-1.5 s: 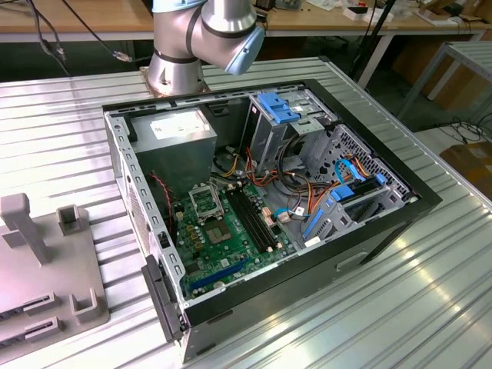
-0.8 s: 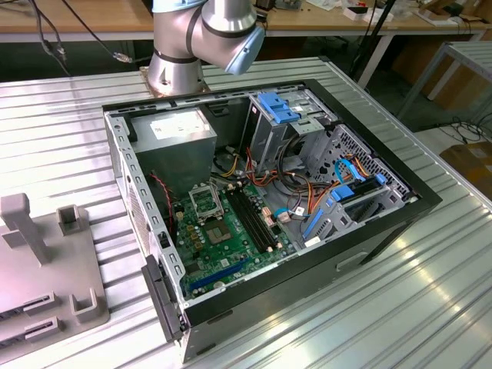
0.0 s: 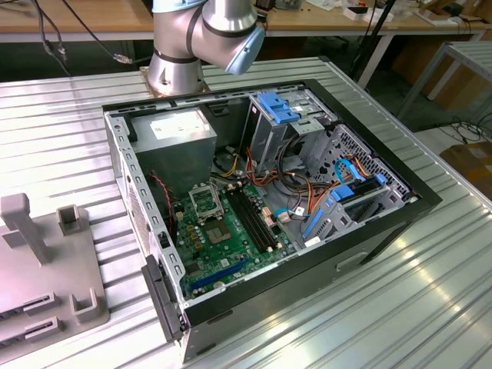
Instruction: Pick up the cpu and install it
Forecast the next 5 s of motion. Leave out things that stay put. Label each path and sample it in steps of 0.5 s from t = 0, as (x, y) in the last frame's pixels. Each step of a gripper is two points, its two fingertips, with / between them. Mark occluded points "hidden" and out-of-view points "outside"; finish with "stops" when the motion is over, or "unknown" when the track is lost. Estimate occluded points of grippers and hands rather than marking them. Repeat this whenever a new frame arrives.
gripper: outside outside outside outside outside outside outside (2, 187)/outside (6, 186)/outside (5, 183)/outside (7, 182)/outside

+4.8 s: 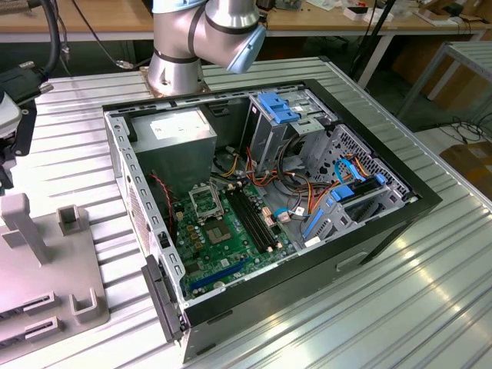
silver square CPU chip: hidden hidden hidden hidden (9, 180) (14, 179) (21, 177) (29, 176) (36, 175) (44, 173) (51, 172)
gripper: (6, 182)/outside (11, 181)/outside (17, 180)/outside (24, 179)/outside (29, 178)/outside (37, 176)/outside (45, 174)/(4, 183) (51, 173)/(10, 181) (58, 172)/(17, 180) (65, 170)/(25, 178) (73, 169)/(34, 176)

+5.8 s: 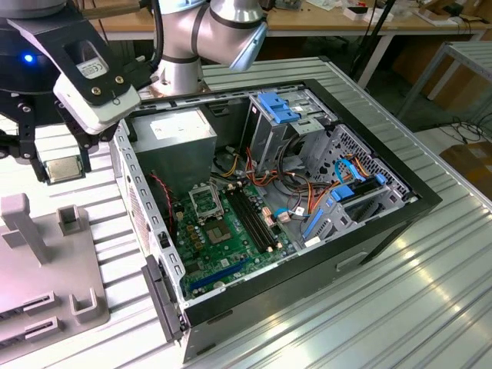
silver square CPU chip: (64, 169) (74, 167) (83, 165) (90, 164) (97, 163) (105, 161) (112, 160) (119, 158) (125, 157) (131, 156) (137, 155)
gripper: (85, 166)/(47, 174) (95, 164)/(58, 172) (101, 163)/(65, 170) (109, 162)/(73, 168) (115, 160)/(80, 167) (121, 159)/(87, 166) (129, 158)/(95, 164) (135, 156)/(102, 163) (142, 155)/(110, 161) (149, 153)/(118, 159) (153, 153)/(122, 159)

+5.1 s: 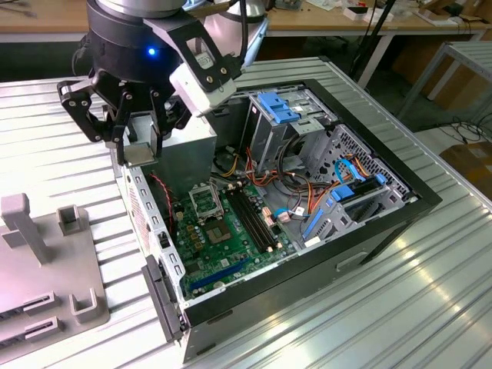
silver square CPU chip: (138, 155) (141, 154) (143, 153) (145, 153) (148, 152) (154, 151) (159, 150) (165, 149) (170, 148) (173, 147) (176, 147)
gripper: (153, 153)/(122, 159) (154, 153)/(123, 158) (155, 152)/(124, 158) (158, 152)/(128, 157) (163, 151)/(133, 156) (169, 150)/(139, 155) (173, 149)/(144, 154) (178, 148)/(149, 153) (183, 147)/(154, 152) (185, 146)/(157, 152) (187, 147)/(159, 152)

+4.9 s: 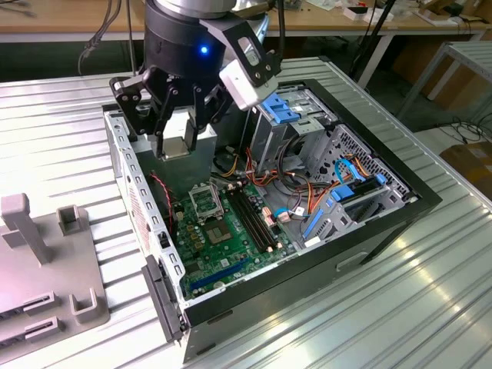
silver square CPU chip: (175, 147) (177, 147) (178, 148) (180, 148) (180, 149) (185, 151) (193, 154) stops
gripper: (187, 147)/(159, 152) (190, 147)/(162, 152) (191, 147)/(163, 152) (192, 147)/(164, 152) (192, 148)/(165, 154) (197, 152)/(170, 157) (204, 152)/(178, 158) stops

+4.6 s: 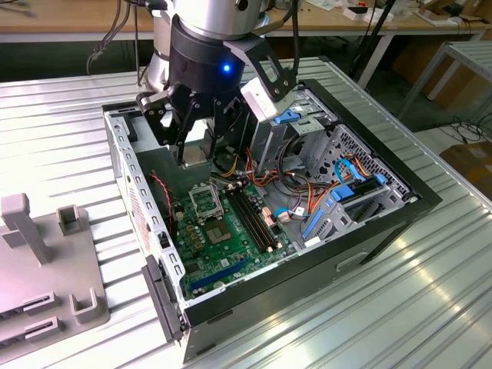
silver square CPU chip: (194, 156) (194, 157) (194, 159) (196, 161) (197, 162) (198, 162) (198, 163) (198, 164) stops
gripper: (205, 155)/(179, 160) (205, 155)/(179, 160) (205, 156)/(179, 161) (206, 159)/(180, 165) (209, 160)/(184, 166) (209, 160)/(184, 166) (209, 161)/(184, 167) (209, 162)/(184, 167) stops

